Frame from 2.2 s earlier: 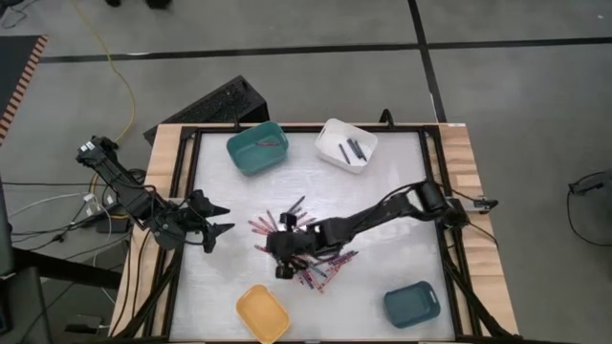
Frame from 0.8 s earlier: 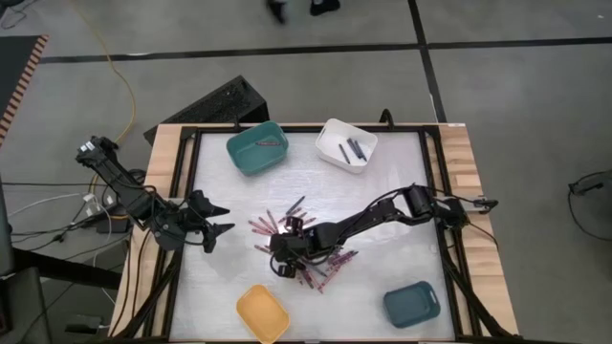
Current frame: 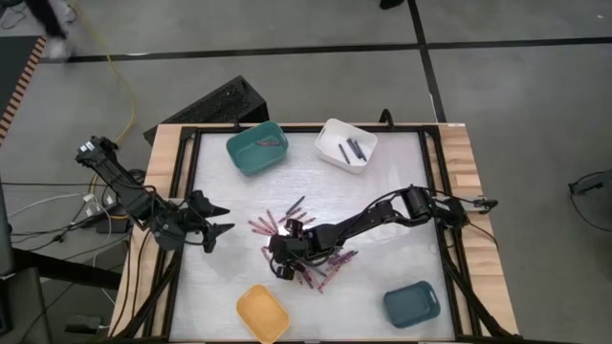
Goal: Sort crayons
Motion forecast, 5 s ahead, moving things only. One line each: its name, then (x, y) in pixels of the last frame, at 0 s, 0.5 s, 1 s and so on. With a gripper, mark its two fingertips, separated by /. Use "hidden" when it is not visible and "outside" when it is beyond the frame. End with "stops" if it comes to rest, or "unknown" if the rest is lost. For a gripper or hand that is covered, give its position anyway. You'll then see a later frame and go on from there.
red crayon: hidden hidden hidden hidden (270, 159) (268, 147) stops
robot's right gripper: (280, 250)/(280, 248) (278, 247)/(278, 247) (273, 227)/(273, 227) (266, 183)/(267, 182) (267, 153)/(268, 153) (272, 142)/(274, 141) (270, 144)/(272, 142) (296, 182)/(298, 178) (347, 242)/(349, 237) (341, 288)/(342, 283) (300, 260)/(301, 255)

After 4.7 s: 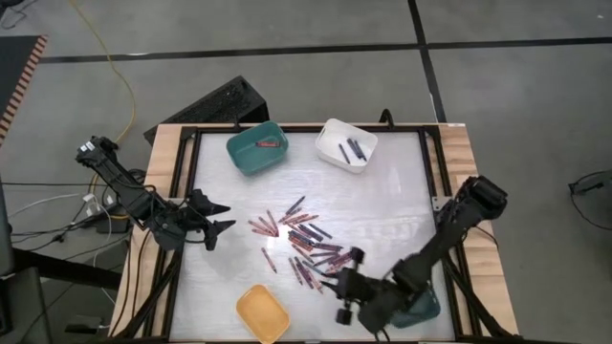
blue crayon: (295, 205) (295, 205) (295, 205) (295, 205) (295, 205) (295, 205) (293, 203) (292, 201) (292, 195) hidden (330, 153)
robot's right gripper: (320, 279)/(321, 274) (292, 251)/(294, 246) (291, 217)/(291, 213) (300, 206)/(300, 202) (301, 203)/(300, 199) (301, 200)/(300, 196) (303, 203)/(302, 199) (306, 204)/(306, 202) (306, 203)/(306, 203) (329, 156)/(329, 156) (351, 148)/(352, 148)

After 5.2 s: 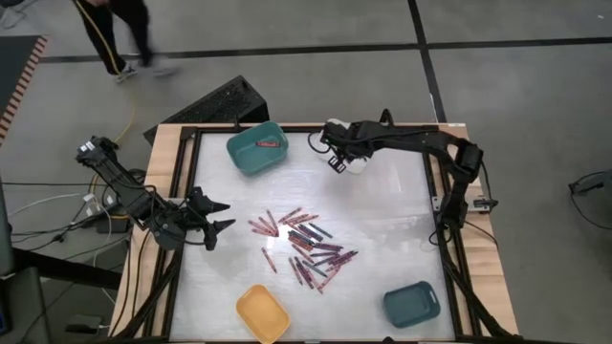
robot's right gripper: (349, 151)/(352, 148) (334, 191)/(337, 184) (328, 236)/(330, 227) (322, 233)/(324, 224) (335, 234)/(337, 226) (324, 240)/(326, 233) (324, 239)/(327, 232) (322, 234)/(325, 227) stops

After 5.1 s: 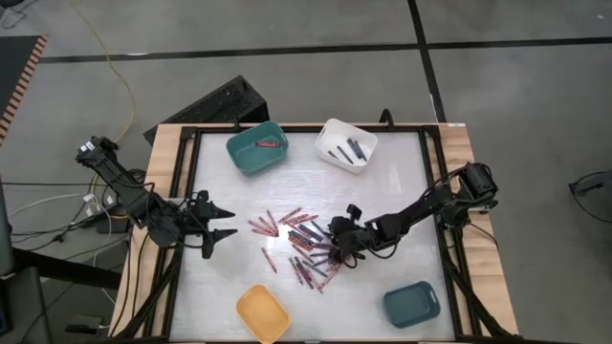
blue crayon: (337, 158) (337, 158) (337, 158) (337, 158) (337, 158) (337, 158) (352, 150) stops
blue crayon: (320, 230) (321, 232) (322, 231) (325, 225) (331, 171) (345, 153) (354, 150) stops
robot's right gripper: (325, 233)/(328, 227) (325, 236)/(328, 229) (330, 233)/(332, 230) (331, 227)/(331, 227) (337, 177)/(337, 177) (348, 155)/(351, 153) (334, 197)/(337, 190) (336, 251)/(337, 243) (332, 248)/(334, 240) (333, 245)/(334, 242) (332, 247)/(332, 247)

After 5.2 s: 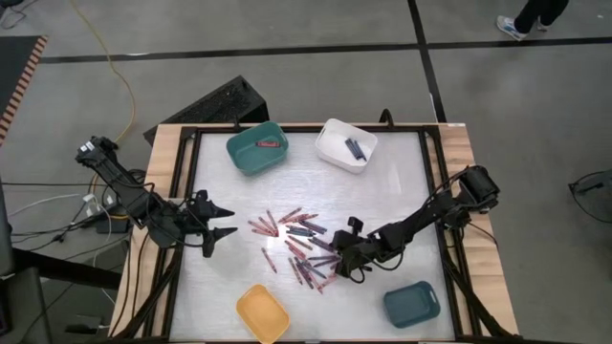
purple crayon: (325, 244) (326, 243) (327, 241) (329, 237) (369, 268) (414, 294) (410, 299) hidden (396, 299) stops
robot's right gripper: (331, 247)/(331, 246) (330, 248)/(331, 244) (336, 245)/(337, 242) (337, 242)/(337, 241) (381, 273)/(381, 273) (427, 301)/(427, 301) (425, 315)/(427, 311) (385, 305)/(387, 300) (339, 249)/(341, 243) (327, 254)/(329, 249) (327, 252)/(329, 248)

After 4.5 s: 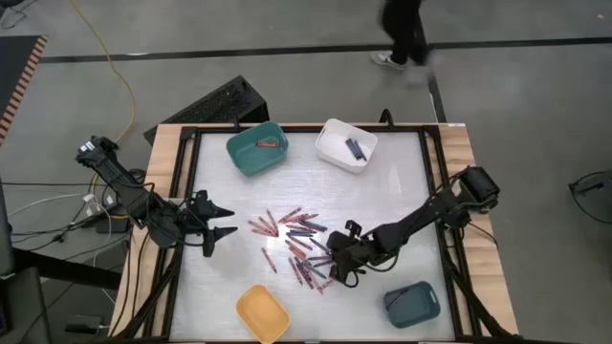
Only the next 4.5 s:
purple crayon: (321, 247) (320, 247) (320, 247) (353, 263) (396, 287) hidden hidden hidden (403, 297) (403, 297)
robot's right gripper: (327, 254)/(329, 249) (327, 252)/(329, 248) (328, 249)/(328, 249) (357, 267)/(357, 267) (419, 300)/(419, 300) (429, 304)/(429, 304) (423, 315)/(426, 310) (358, 288)/(360, 282) (321, 261)/(322, 255) (323, 262)/(324, 255)

